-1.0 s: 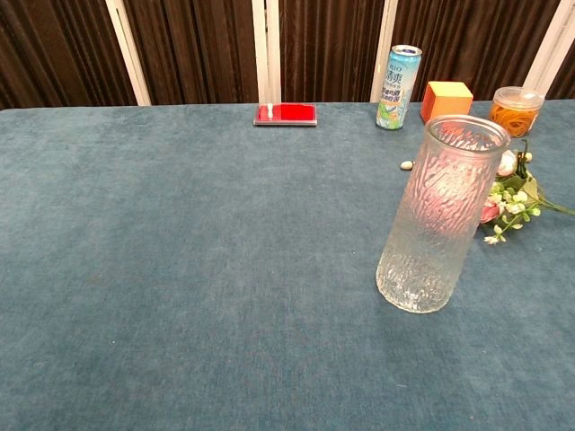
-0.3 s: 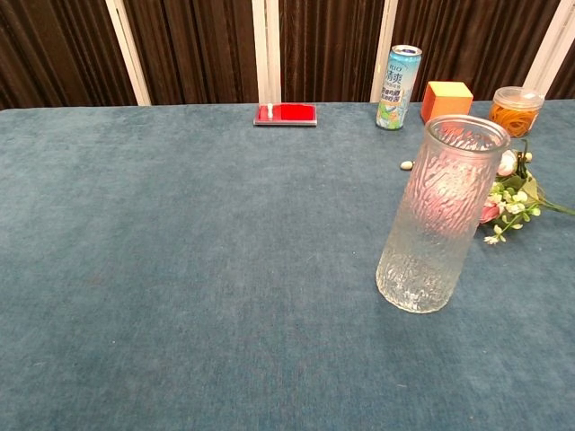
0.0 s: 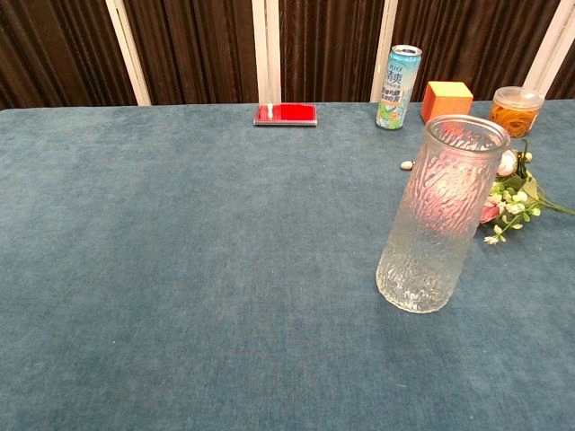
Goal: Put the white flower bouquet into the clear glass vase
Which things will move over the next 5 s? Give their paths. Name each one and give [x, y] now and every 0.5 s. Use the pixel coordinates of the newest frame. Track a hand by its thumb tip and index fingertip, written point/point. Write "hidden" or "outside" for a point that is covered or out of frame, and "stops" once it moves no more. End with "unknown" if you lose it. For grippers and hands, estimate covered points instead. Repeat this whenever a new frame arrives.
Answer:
pink and white flower bouquet: [488, 191] [488, 191] [488, 191] [488, 191] [487, 192] [486, 193] [493, 157] [539, 38] [515, 6] [511, 26] [532, 32]
right robot hand: outside outside [573, 203]/[542, 121] [515, 223]/[484, 148] [481, 222]/[461, 159] [475, 215]/[459, 165] [489, 172]/[473, 129] outside outside outside outside

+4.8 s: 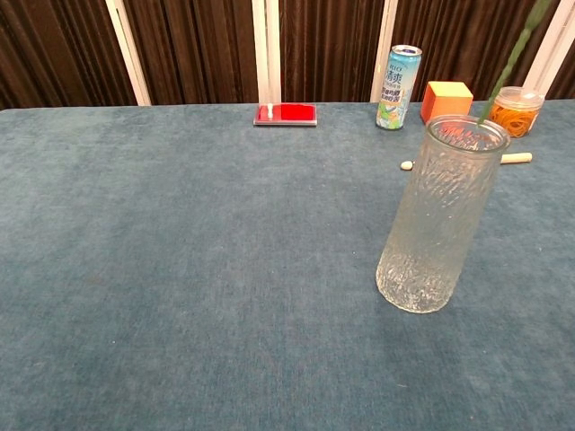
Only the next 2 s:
pink and white flower bouquet: [525, 34] [543, 29] [508, 58] [459, 77] [457, 77]

